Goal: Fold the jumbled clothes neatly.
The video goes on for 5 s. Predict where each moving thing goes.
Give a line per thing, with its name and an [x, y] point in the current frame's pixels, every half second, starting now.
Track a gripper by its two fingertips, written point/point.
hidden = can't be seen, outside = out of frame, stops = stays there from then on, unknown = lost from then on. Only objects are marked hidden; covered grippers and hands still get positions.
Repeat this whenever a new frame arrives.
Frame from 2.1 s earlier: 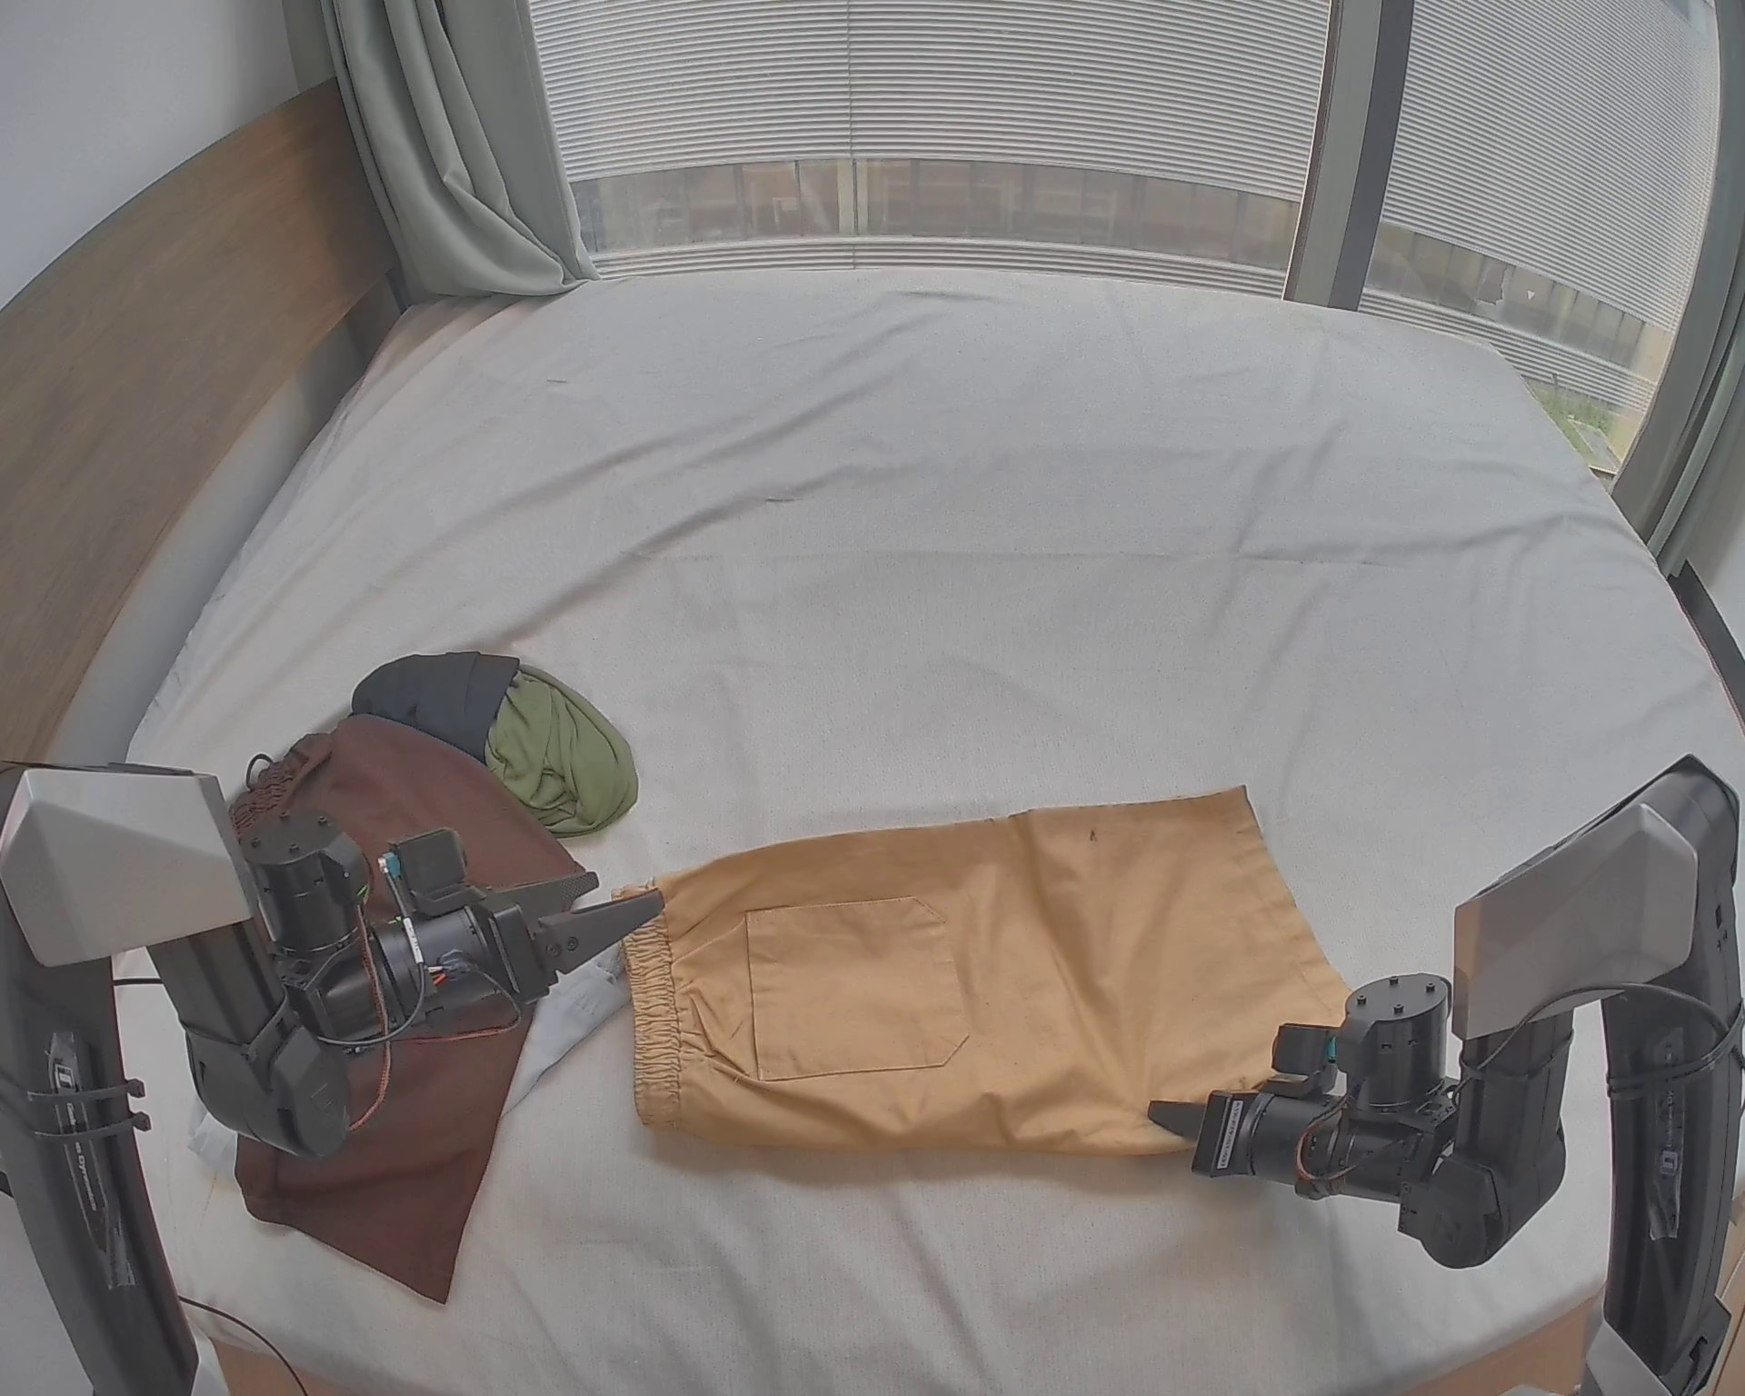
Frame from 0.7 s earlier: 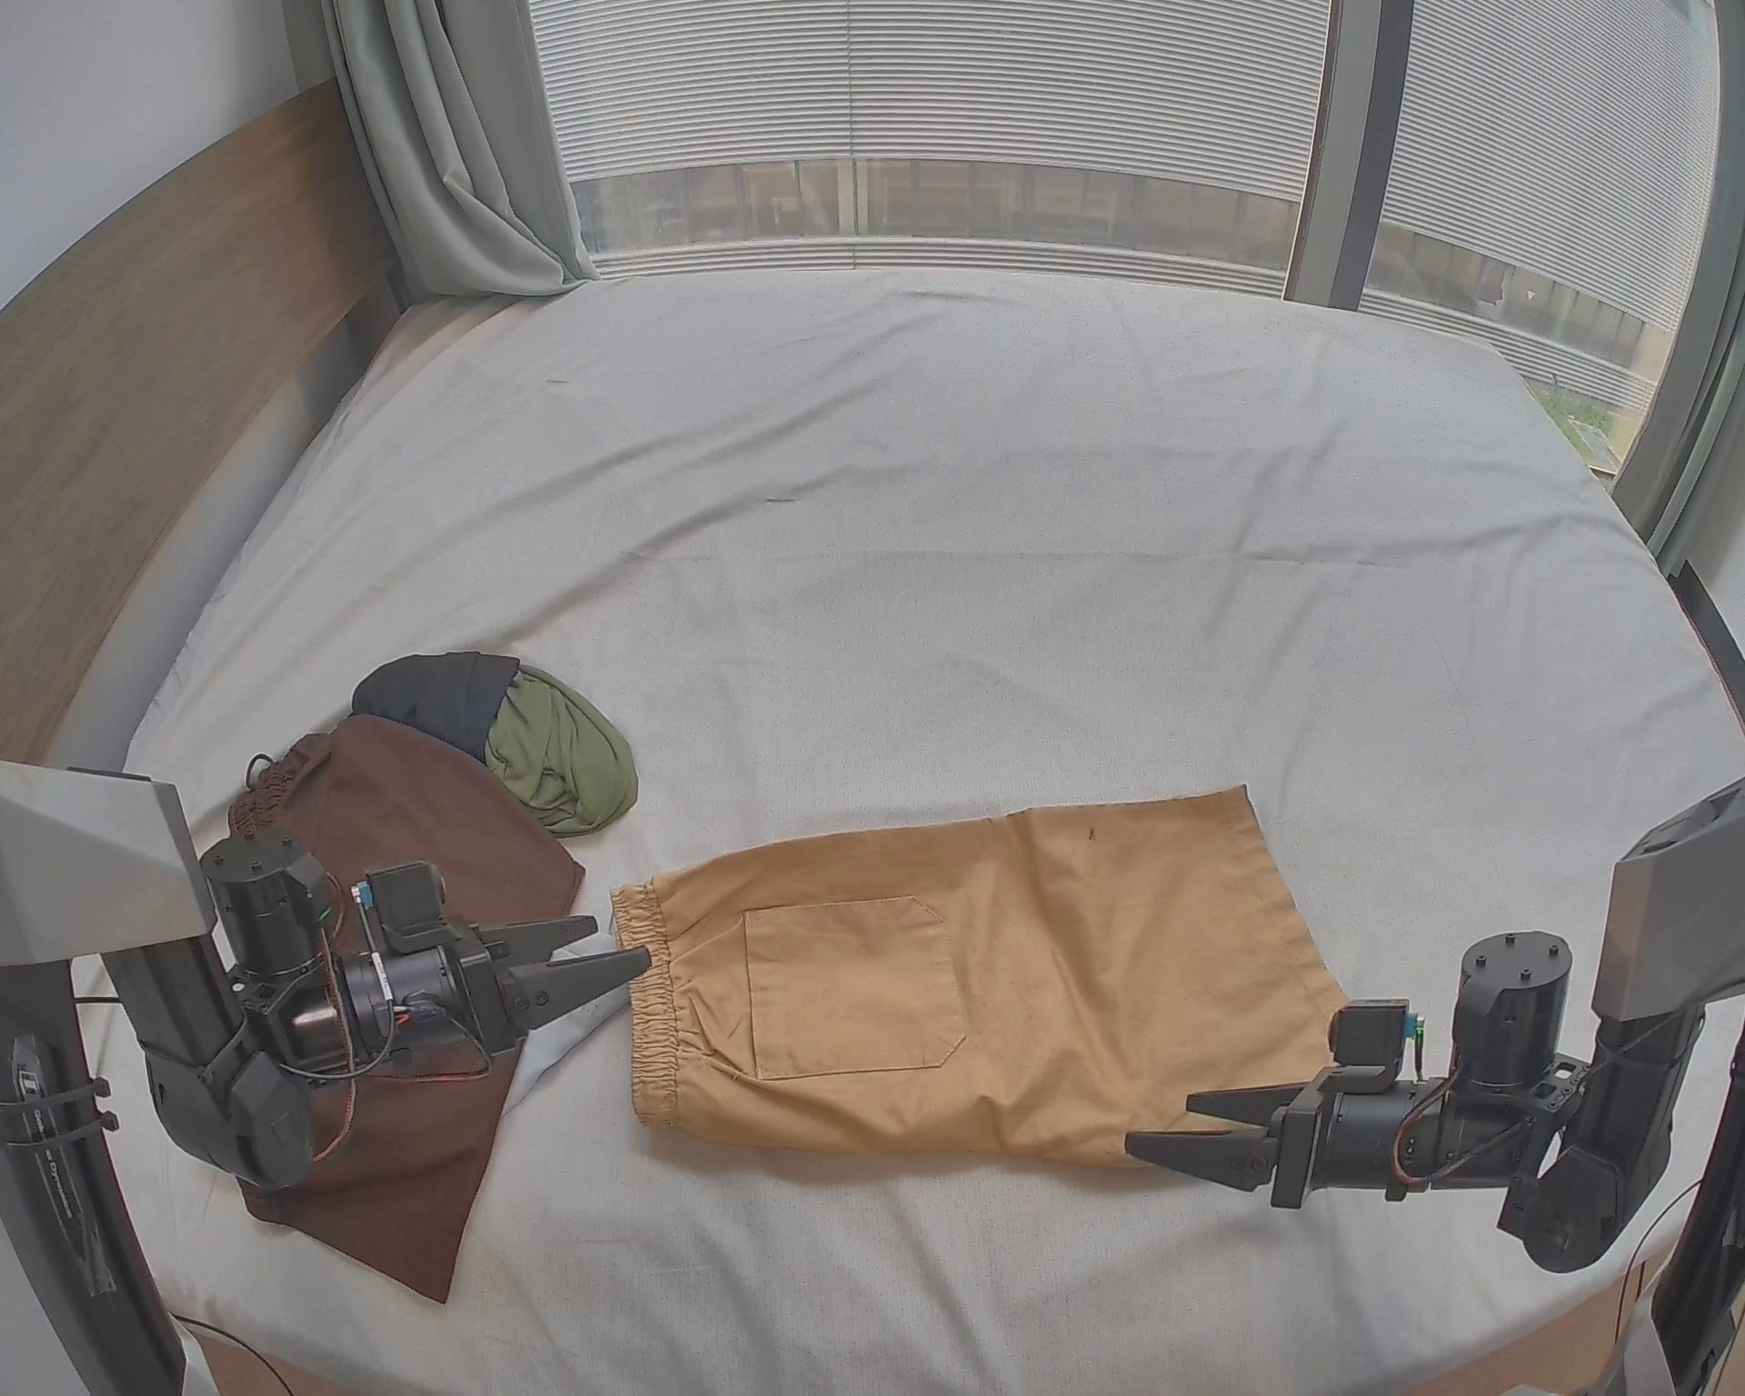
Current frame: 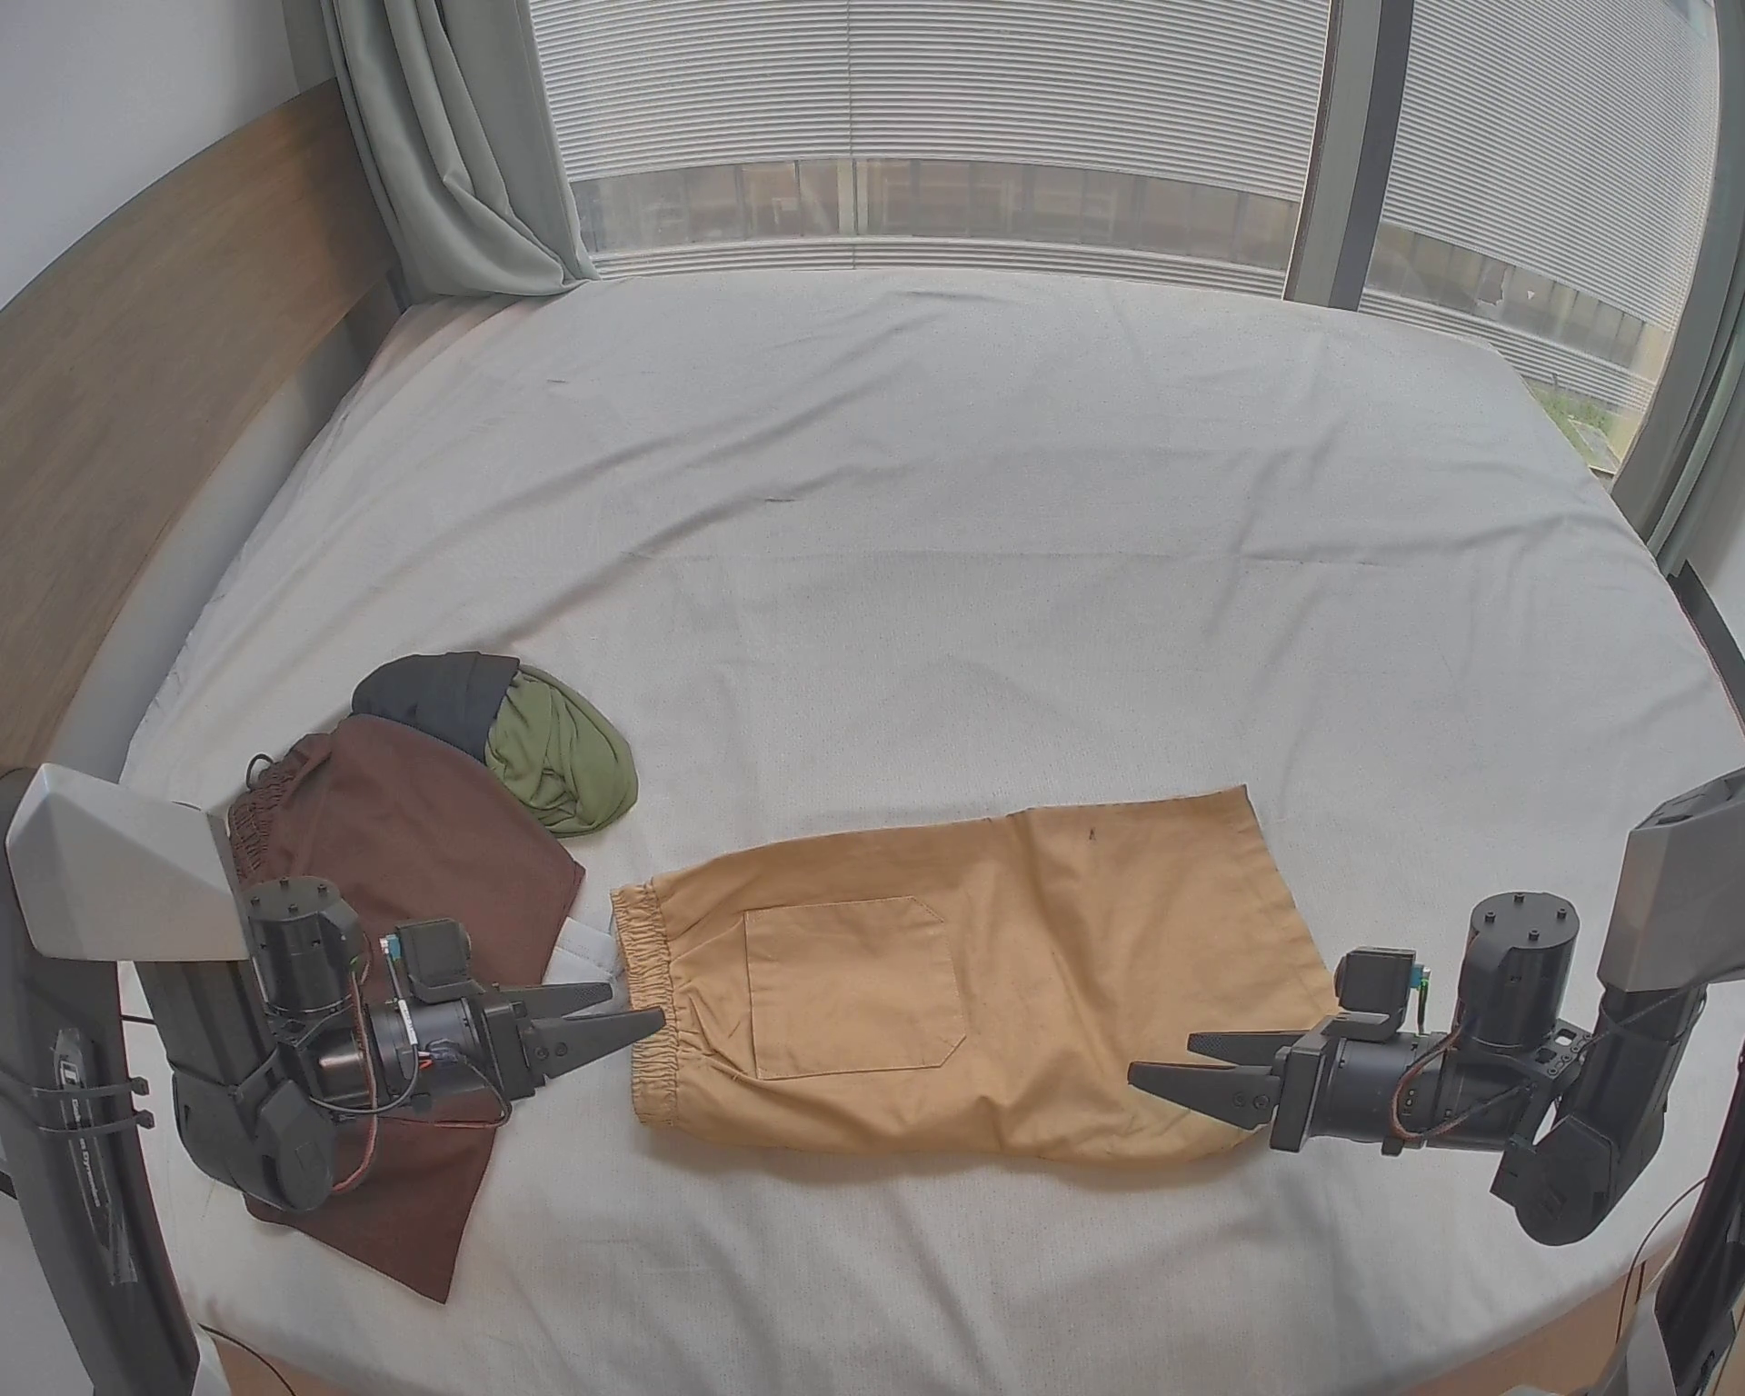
tan shorts: [987, 987] [987, 987] [987, 987] [987, 987] [987, 986] [987, 985] [987, 984] [984, 979] [979, 971] [940, 968] [902, 966]
robot's left gripper: [610, 991]/[661, 1020] [621, 1029]/[672, 1051] [631, 1046]/[683, 1061] [656, 1066]/[700, 1050] [659, 1043]/[711, 1016] [676, 1044]/[732, 1019] [696, 1029]/[707, 1023] [693, 1009]/[699, 1005] [671, 982]/[677, 978] [629, 955]/[634, 950] [576, 926]/[580, 921]
robot's right gripper: [1133, 1067]/[1192, 1036] [1126, 1081]/[1186, 1050] [1124, 1083]/[1183, 1052] [1123, 1084]/[1183, 1053] [1122, 1088]/[1182, 1057] [1120, 1091]/[1180, 1060] [1118, 1096]/[1178, 1065] [1116, 1090]/[1177, 1062] stops

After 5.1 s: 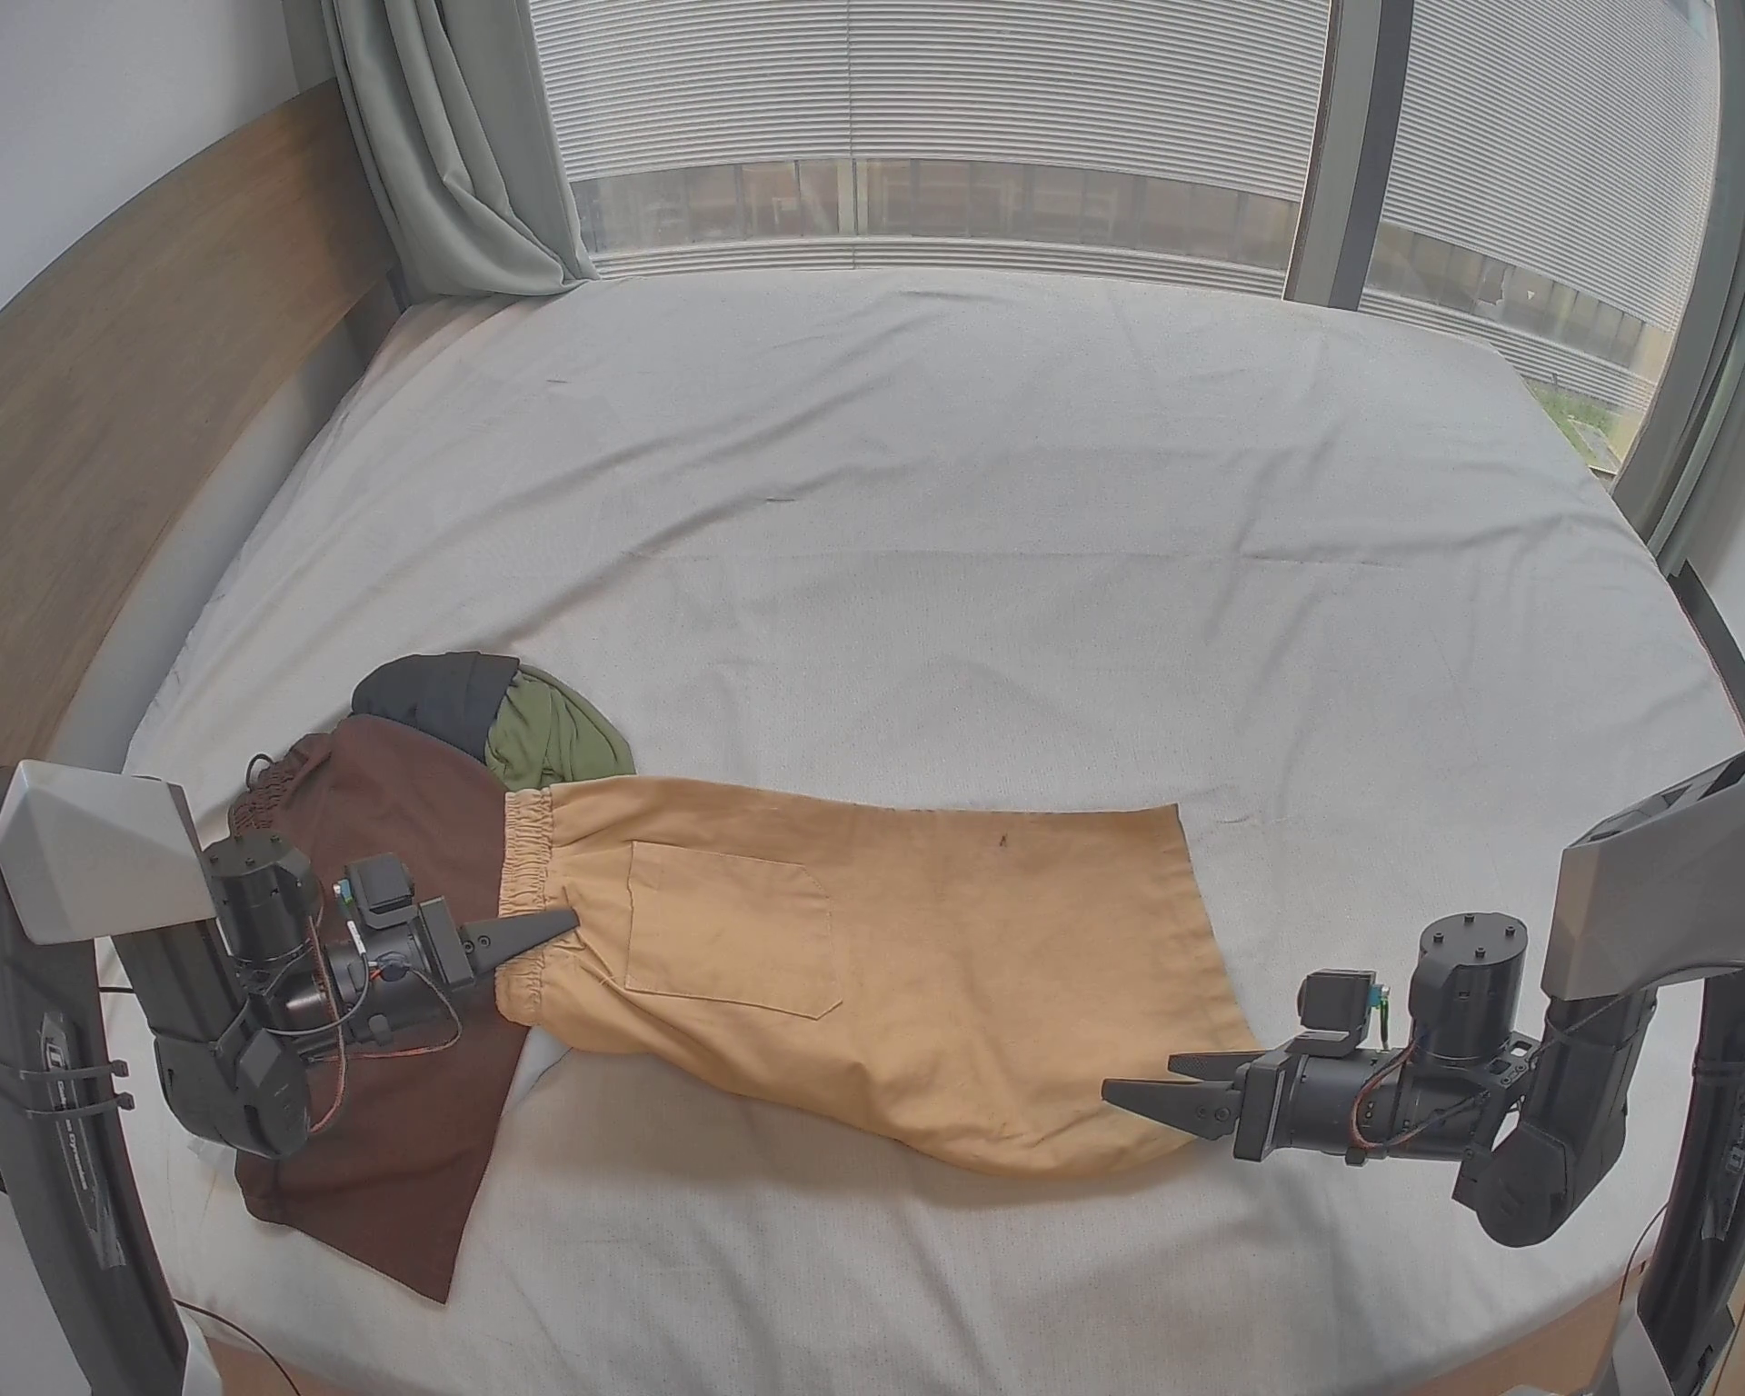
tan shorts: [894, 965] [878, 965] [892, 971] [903, 973] [913, 973] [929, 973] [954, 971] [987, 968] [1010, 964] [1034, 967] [1046, 981]
robot's left gripper: [570, 925]/[573, 920] [551, 918]/[554, 913] [583, 925]/[586, 920] [632, 936]/[636, 932] [651, 942]/[655, 938] [702, 926]/[708, 922] [763, 915]/[769, 912] [846, 891]/[851, 886] [922, 876]/[927, 871] [994, 895]/[1000, 889] [1059, 935]/[1066, 930]
robot's right gripper: [1107, 1083]/[1172, 1056] [1106, 1082]/[1171, 1056] [1106, 1082]/[1171, 1055] [1107, 1080]/[1171, 1053] [1109, 1079]/[1174, 1051] [1116, 1061]/[1179, 1033] [1119, 1047]/[1183, 1020] [1129, 1022]/[1190, 996] [1159, 952]/[1217, 935] [1170, 916]/[1226, 902] [1176, 895]/[1231, 884]

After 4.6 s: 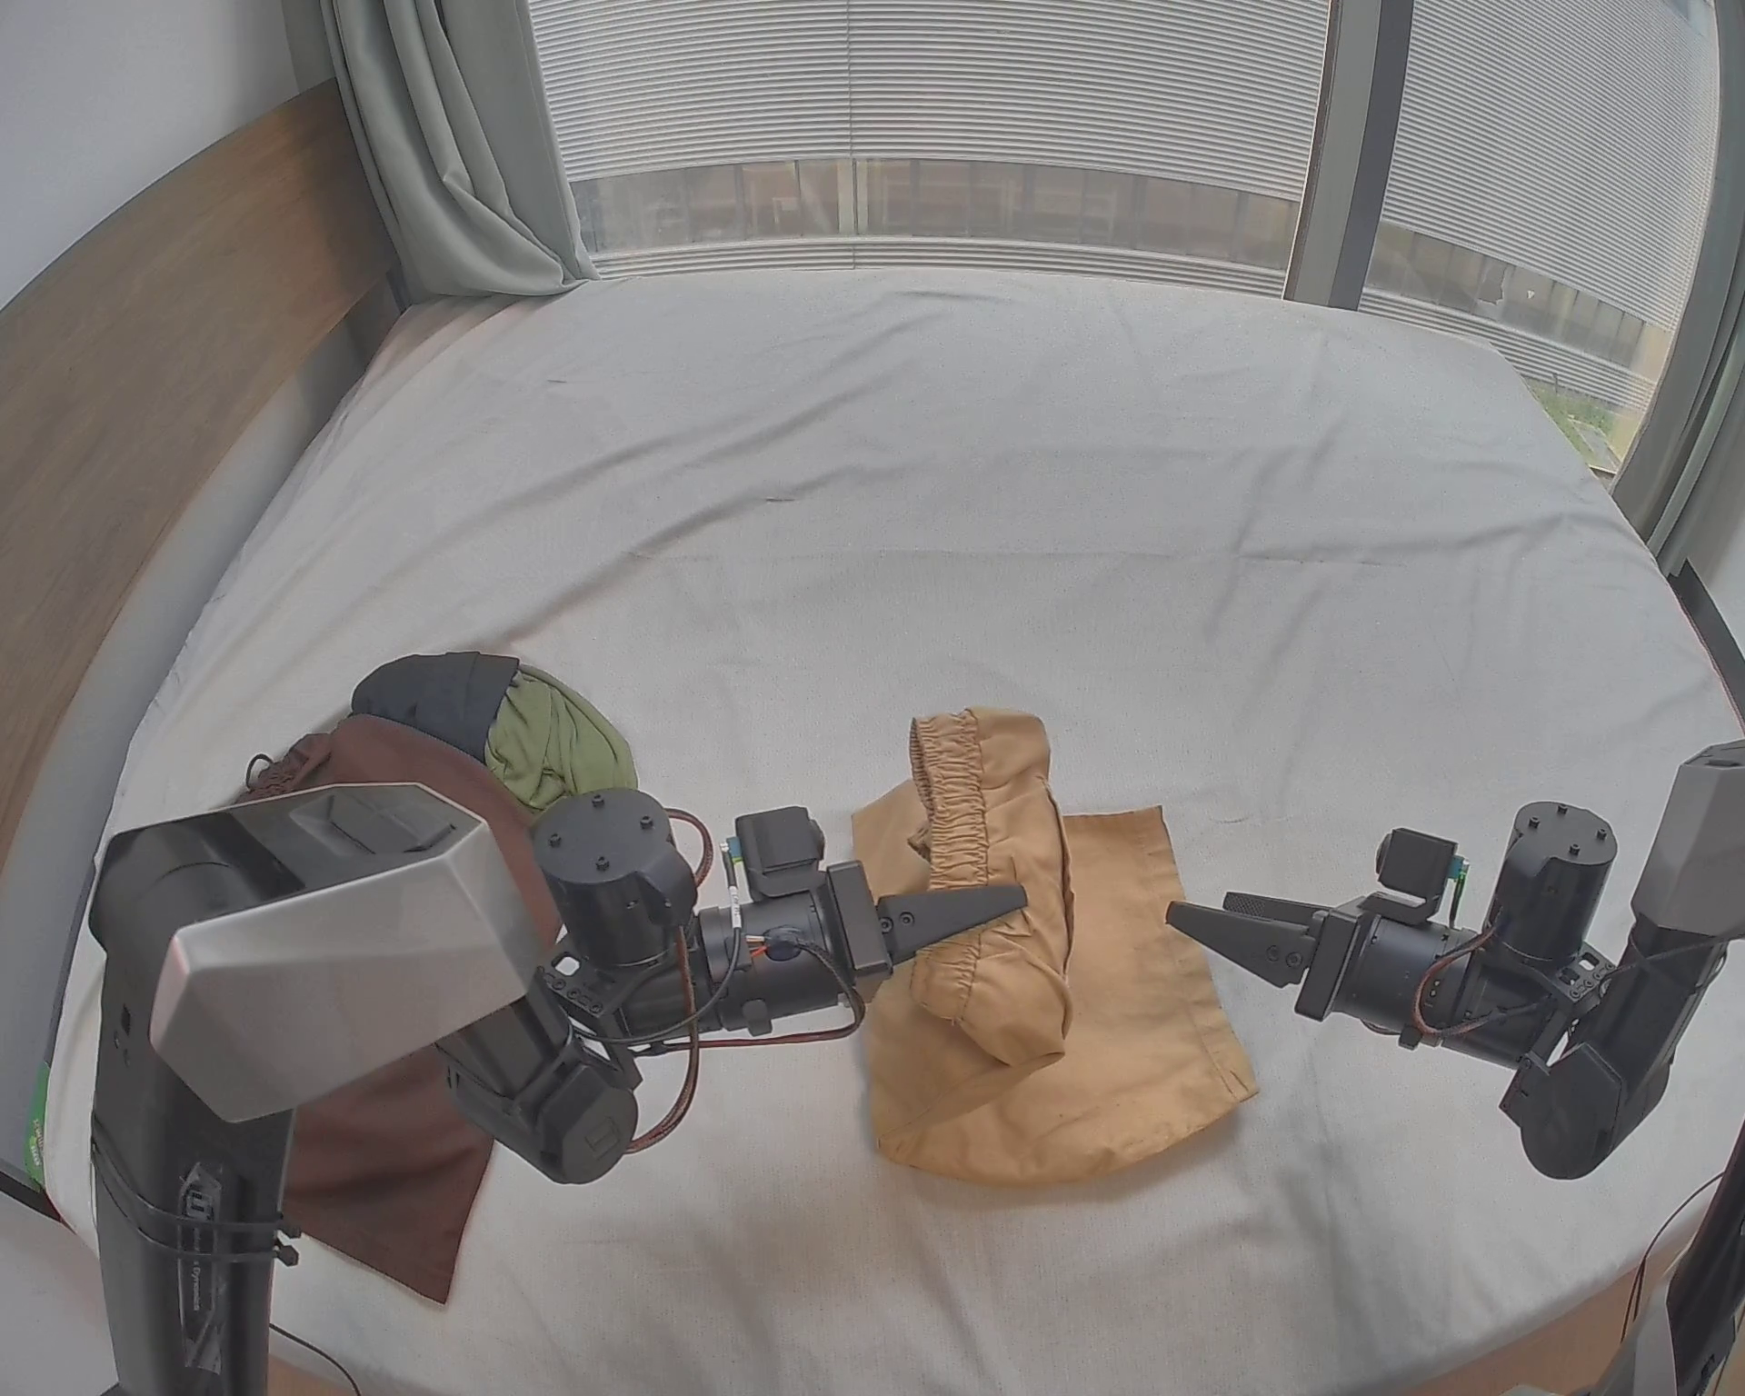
tan shorts: [1039, 968] [1048, 984] [1050, 996] stops
robot's left gripper: [1013, 904]/[1019, 899] [1067, 945]/[1074, 940] [1052, 976]/[1100, 944] [1001, 923]/[1052, 886] [817, 761]/[856, 719] [613, 799]/[665, 850] [541, 846]/[596, 946] [548, 863]/[616, 988] stops
robot's right gripper: [1173, 907]/[1229, 896] [1176, 894]/[1231, 884] [1175, 896]/[1230, 885] [1169, 909]/[1224, 897] [1148, 944]/[1205, 928] [1120, 992]/[1183, 973] [1093, 1101]/[1167, 1082] [1104, 1109]/[1179, 1089] [1187, 1144]/[1259, 1100] [1160, 1133]/[1229, 1102] [1121, 1112]/[1175, 1088]

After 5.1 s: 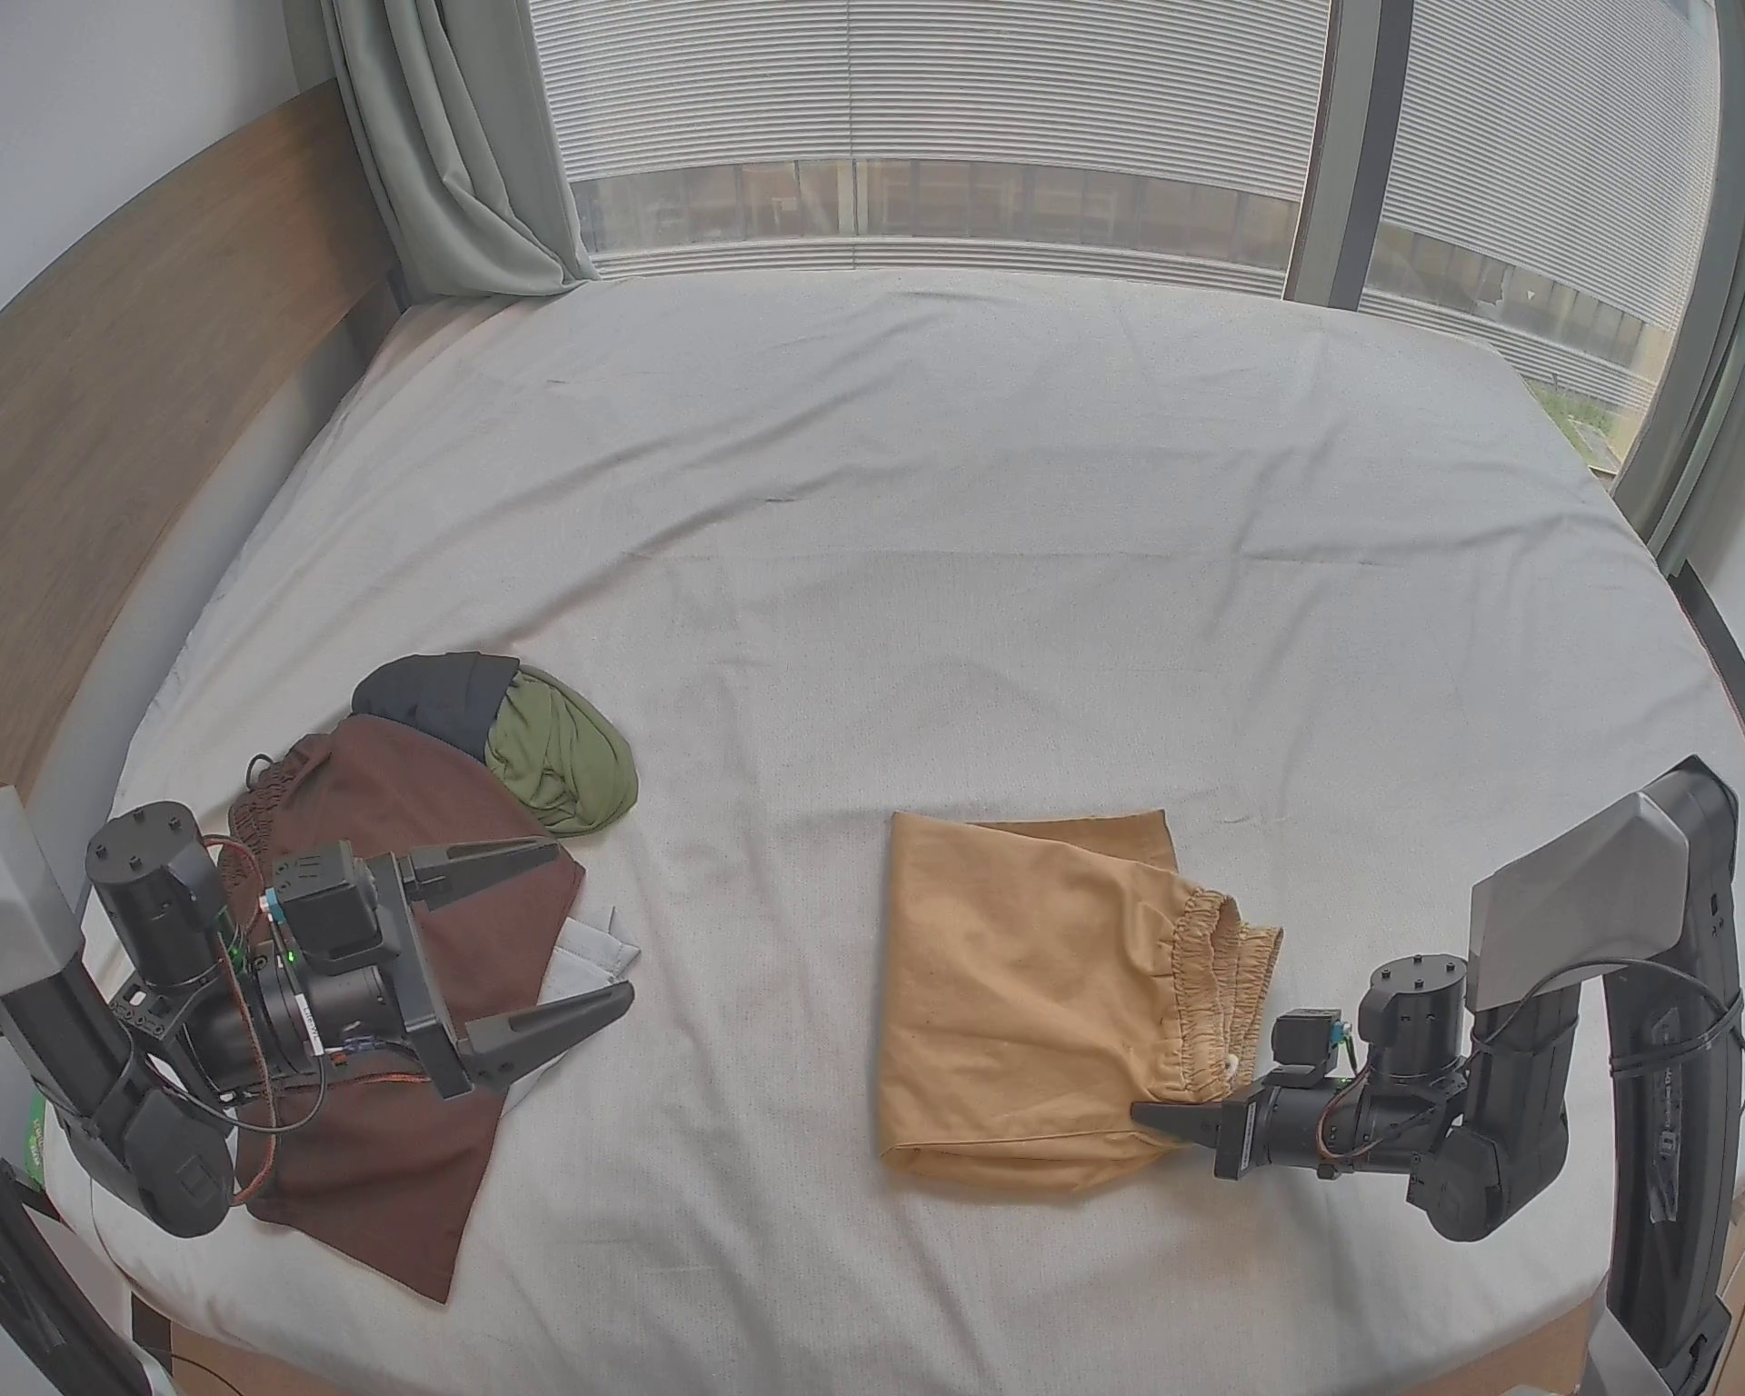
tan shorts: [1058, 1003] [1055, 1001] [1052, 979] [1051, 964] [1042, 951] [1024, 936] [1018, 881] [1017, 784] [1004, 703] [1006, 650] [1027, 610]
robot's left gripper: [556, 855]/[626, 994] [556, 856]/[627, 995] [559, 858]/[629, 999] [564, 859]/[634, 1006] [572, 868]/[641, 1018] [577, 866]/[645, 1019] [579, 867]/[648, 1020] [578, 868]/[647, 1022] stops
robot's right gripper: [1135, 1106]/[1161, 1094] [1136, 1093]/[1146, 1088] [1133, 1032]/[1143, 1026] [1132, 997]/[1142, 990] [1129, 980]/[1139, 974] [1090, 942]/[1100, 937] [1087, 855]/[1095, 853] [1097, 747]/[1105, 746] [1079, 642]/[1086, 643] [1053, 585]/[1061, 588] [1075, 540]/[1082, 544]

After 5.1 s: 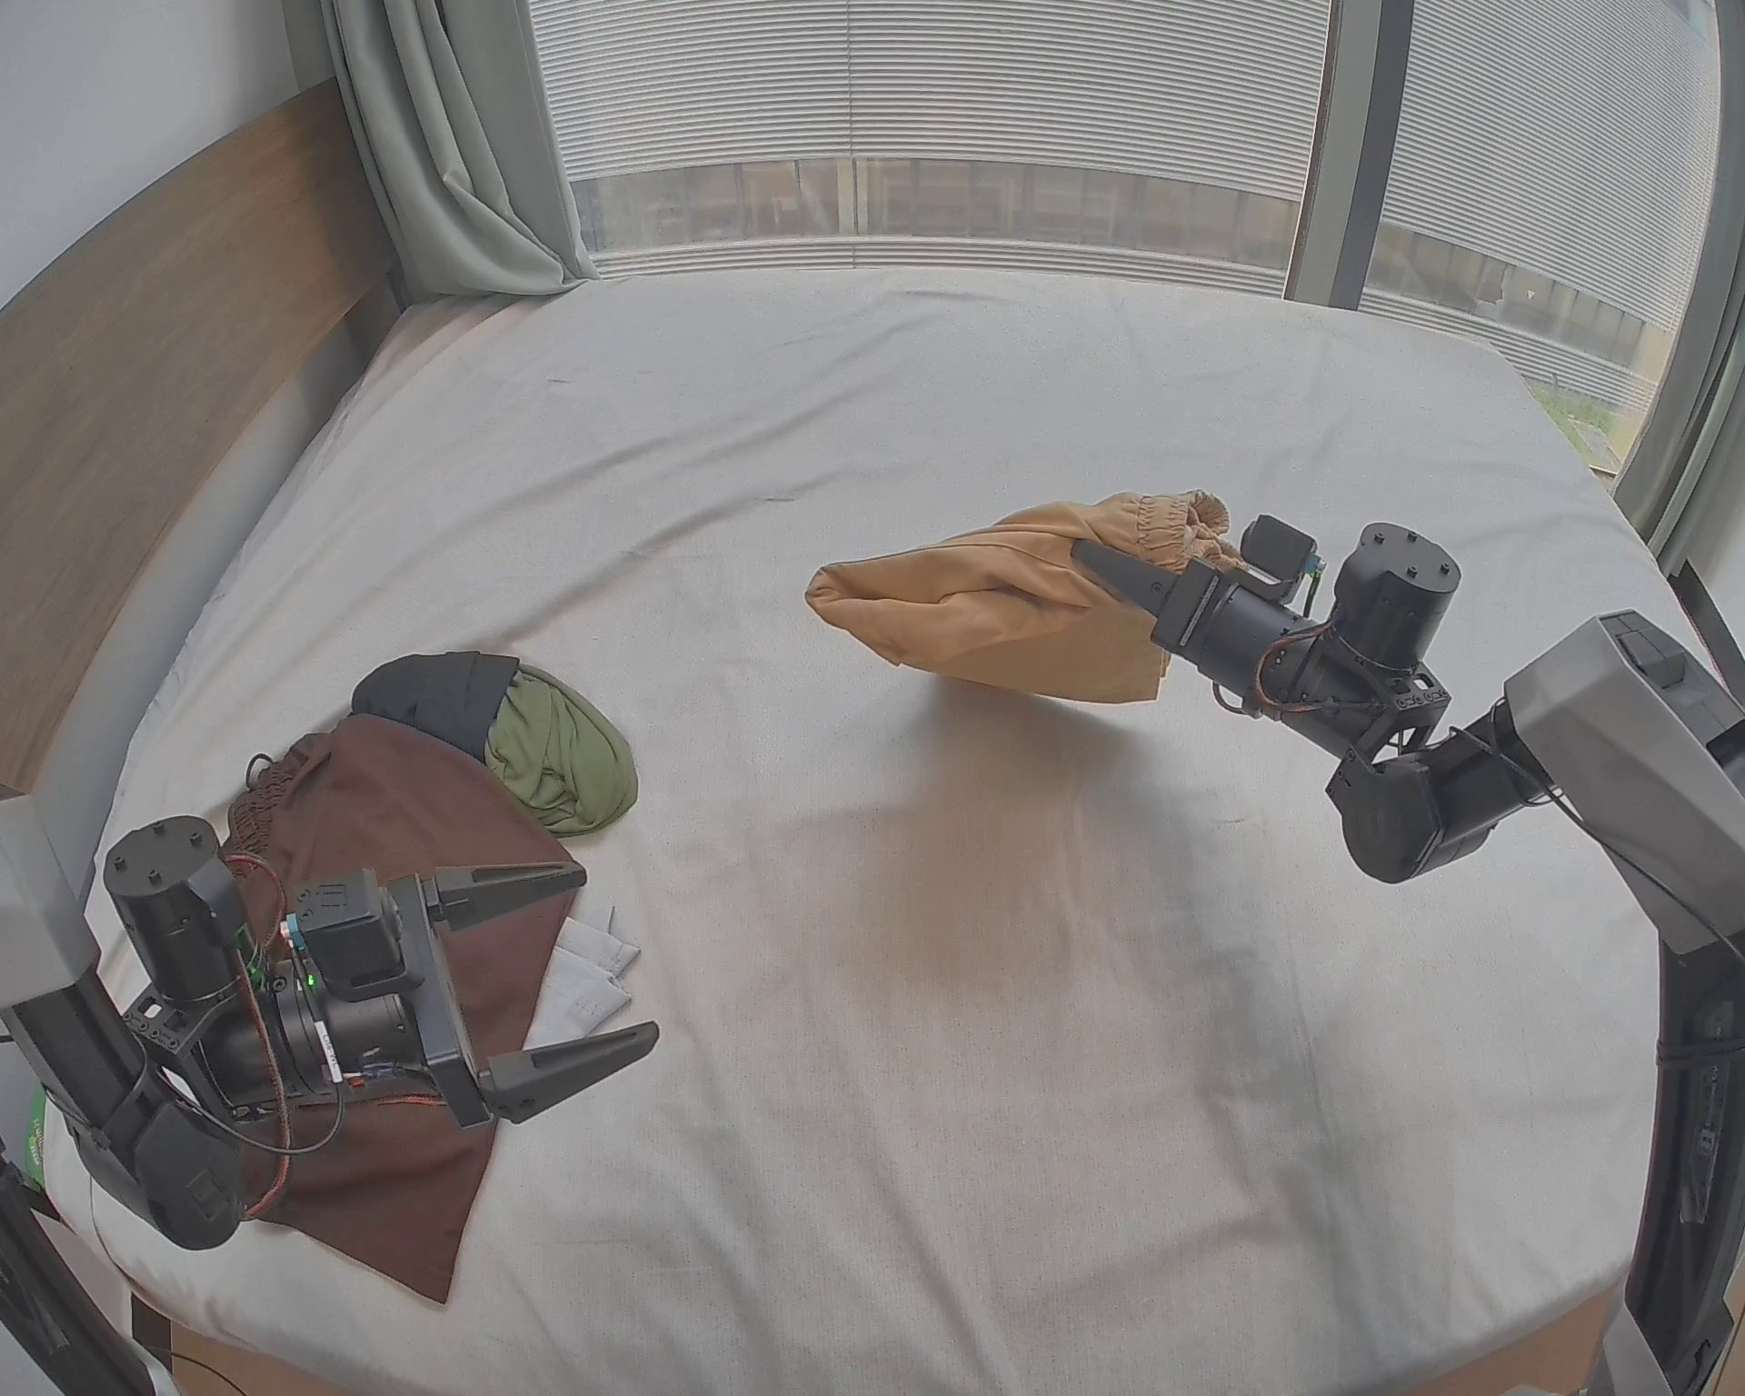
tan shorts: [1031, 603] [1036, 580] [1026, 570] [1003, 645] [983, 740] [987, 764] stops
robot's right gripper: [1080, 544]/[1088, 549] [1079, 518]/[1086, 522] [1075, 471]/[1083, 476] [1047, 633]/[1056, 636] [1045, 779]/[1053, 781] [1035, 847]/[1046, 849] [1047, 846]/[1105, 859] [1137, 780]/[1198, 787] [1092, 722]/[1154, 730] [1067, 767]/[1128, 775] [1070, 729]/[1135, 737]

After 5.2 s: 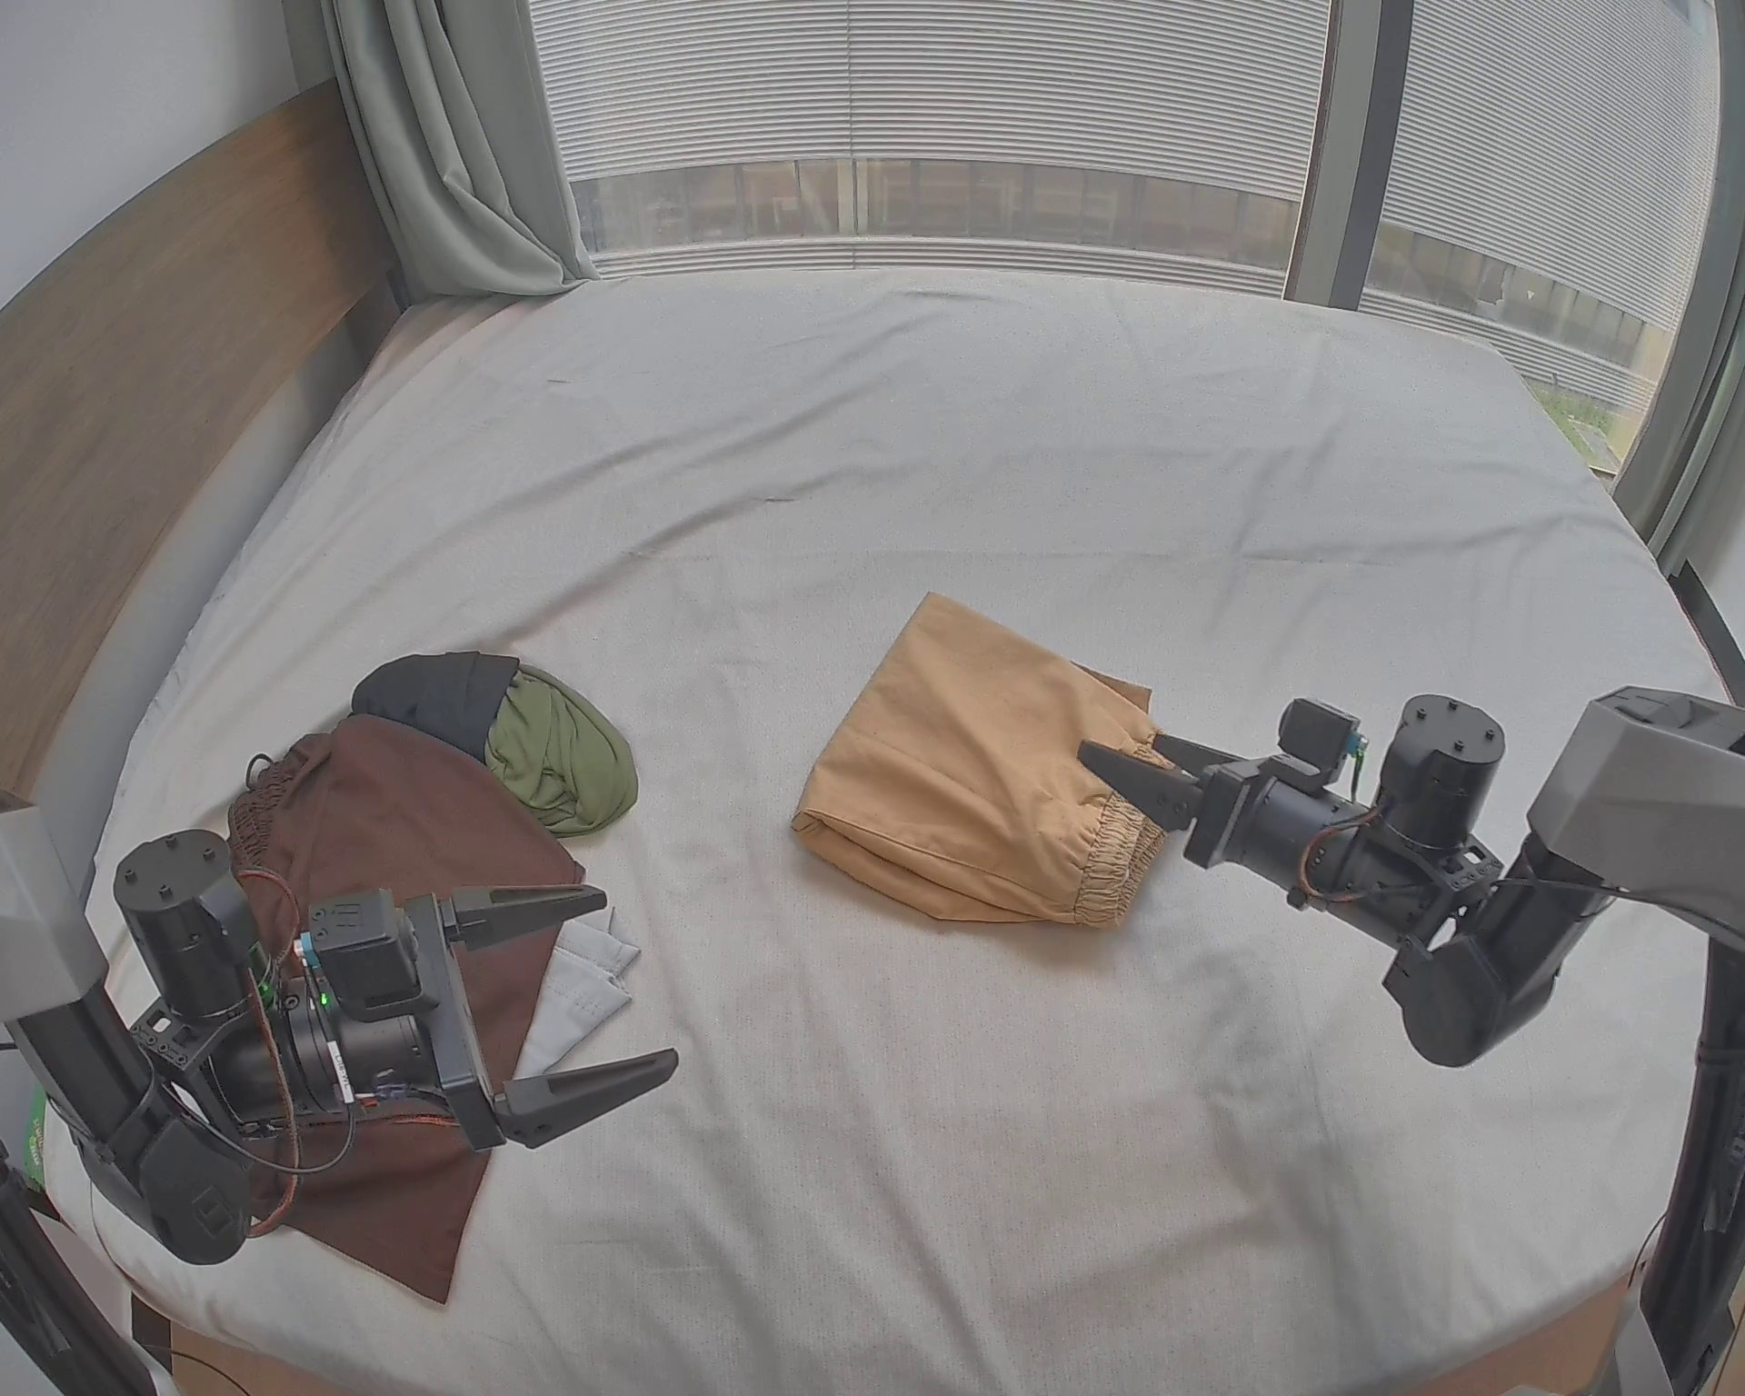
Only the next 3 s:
robot's left gripper: [603, 904]/[669, 1059] [619, 931]/[693, 1091] [475, 822]/[591, 984] [244, 781]/[357, 903] [155, 933]/[264, 1067] [161, 1183]/[285, 1304] [76, 1167]/[200, 1236]
robot's right gripper: [1086, 746]/[1158, 739] [1221, 915]/[1306, 834] [1471, 898]/[1552, 787] [1643, 1027]/[1713, 875] [1664, 1203]/[1732, 1051] [1636, 1169]/[1727, 1098] [1648, 1163]/[1738, 1106]

